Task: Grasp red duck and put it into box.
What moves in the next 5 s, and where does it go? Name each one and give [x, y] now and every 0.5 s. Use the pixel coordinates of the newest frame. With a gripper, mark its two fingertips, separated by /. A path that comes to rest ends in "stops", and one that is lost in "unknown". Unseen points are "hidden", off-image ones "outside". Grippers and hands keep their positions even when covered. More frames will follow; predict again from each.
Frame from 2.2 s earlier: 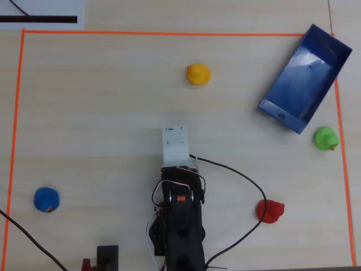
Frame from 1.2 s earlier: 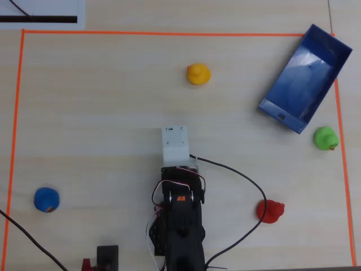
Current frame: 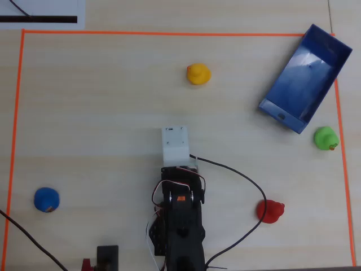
black robot gripper: [176, 165]/[180, 165] [176, 165]/[180, 165] [176, 165]/[180, 165] [181, 159]/[186, 159] [195, 148]/[199, 149] [251, 161]/[255, 165] [299, 190]/[302, 200] [277, 192]/[283, 217] [269, 191]/[275, 222] stops

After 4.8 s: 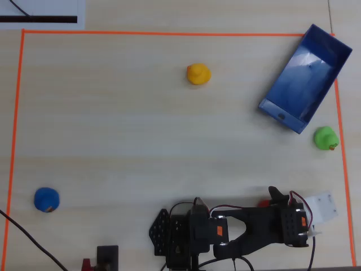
red duck: [270, 211] [270, 211] hidden hidden hidden hidden hidden [313, 71] [317, 75] stops
black robot gripper: [271, 187]/[273, 219] [272, 197]/[272, 222] [269, 209]/[272, 223] [286, 174]/[291, 187] [298, 135]/[304, 148] [302, 93]/[310, 103] [305, 67]/[315, 76] [308, 63]/[319, 77] [309, 55]/[325, 81] [256, 96]/[268, 112] [202, 137]/[210, 142]

